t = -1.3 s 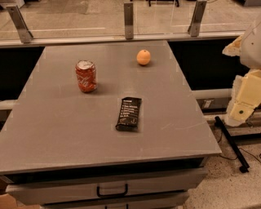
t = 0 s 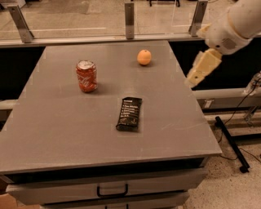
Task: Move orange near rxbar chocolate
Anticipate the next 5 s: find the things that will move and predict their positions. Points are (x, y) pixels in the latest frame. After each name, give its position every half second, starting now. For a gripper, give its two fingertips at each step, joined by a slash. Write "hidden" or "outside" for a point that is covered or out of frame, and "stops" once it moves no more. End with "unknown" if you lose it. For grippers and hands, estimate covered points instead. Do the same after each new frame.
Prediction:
orange: (144, 58) (144, 58) (144, 58) (144, 58) (144, 58) (143, 58) (139, 60) (136, 59) (136, 59) (130, 73) (129, 81)
robot gripper with yellow fingers: (188, 84)/(198, 33) (165, 71)/(181, 30) (146, 62)/(163, 35) (141, 64)/(156, 39) (136, 66)/(149, 44) (136, 63)/(142, 49) (134, 66)/(135, 54) (131, 66)/(131, 53) (131, 67)/(131, 53) (126, 81)/(124, 67) (126, 89)/(122, 75)

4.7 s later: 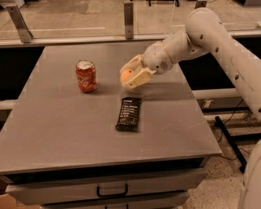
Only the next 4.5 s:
orange: (128, 78) (130, 82) (131, 87) (135, 89) (142, 85) (142, 87) (141, 89) (141, 91) (139, 90) (138, 89)
robot gripper with yellow fingers: (124, 86)/(122, 71) (127, 91)/(122, 76) (129, 96)/(123, 82) (134, 101)/(124, 81) (145, 107)/(124, 70) (147, 108)/(127, 69) (148, 108)/(129, 67) (157, 100)/(139, 57) (179, 77)/(167, 30) (190, 58)/(184, 2)

